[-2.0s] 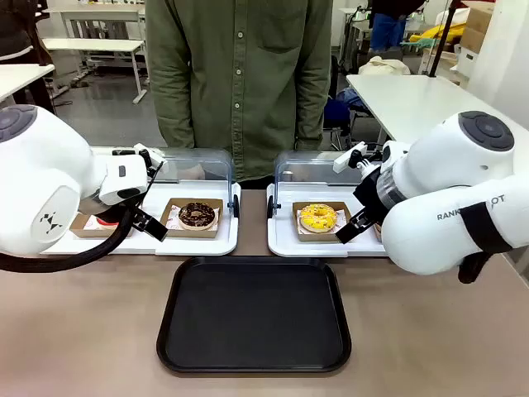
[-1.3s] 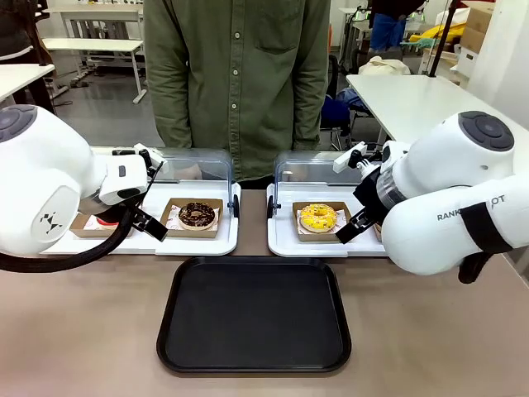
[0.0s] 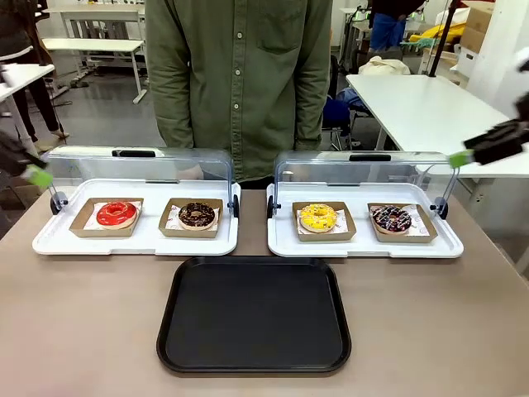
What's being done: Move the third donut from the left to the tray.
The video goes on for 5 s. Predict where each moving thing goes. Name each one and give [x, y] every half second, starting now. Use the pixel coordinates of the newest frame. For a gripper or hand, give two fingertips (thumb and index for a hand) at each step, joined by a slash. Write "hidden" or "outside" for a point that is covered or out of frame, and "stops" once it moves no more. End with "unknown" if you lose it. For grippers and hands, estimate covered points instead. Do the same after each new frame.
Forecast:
robot's left gripper: [65, 187]/[59, 172] outside outside outside stops
robot's right gripper: [460, 148]/[445, 161] [526, 162]/[523, 174] outside outside stops

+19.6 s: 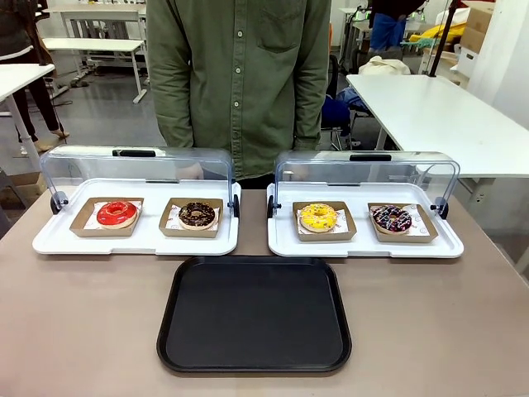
hand on the right: [292, 178]/[297, 187] [292, 178]/[297, 187] [292, 178]/[297, 187] [293, 179]/[298, 188] [293, 179]/[298, 188] [293, 179]/[298, 188] [293, 179]/[298, 188] [293, 169]/[299, 179] [293, 160]/[299, 171] [297, 152]/[303, 164] [306, 144]/[311, 161]

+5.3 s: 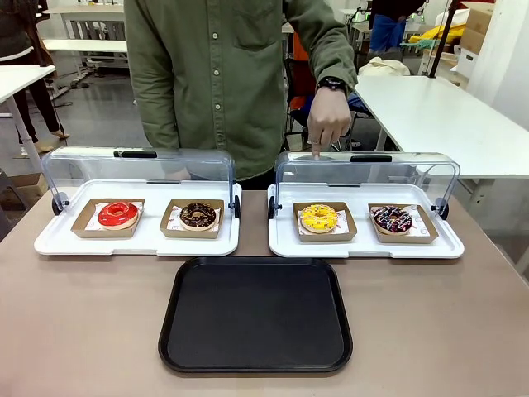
hand on the left: [189, 180]/[182, 189] [161, 182]/[154, 191] [165, 183]/[157, 192] [189, 182]/[182, 191] [199, 180]/[191, 189] stops
robot's right gripper: outside outside outside outside [519, 152]/[521, 165] [445, 160]/[445, 183] [383, 191]/[387, 222] [385, 191]/[390, 222] [364, 198]/[368, 229] [349, 201]/[351, 233] [348, 208]/[351, 239]

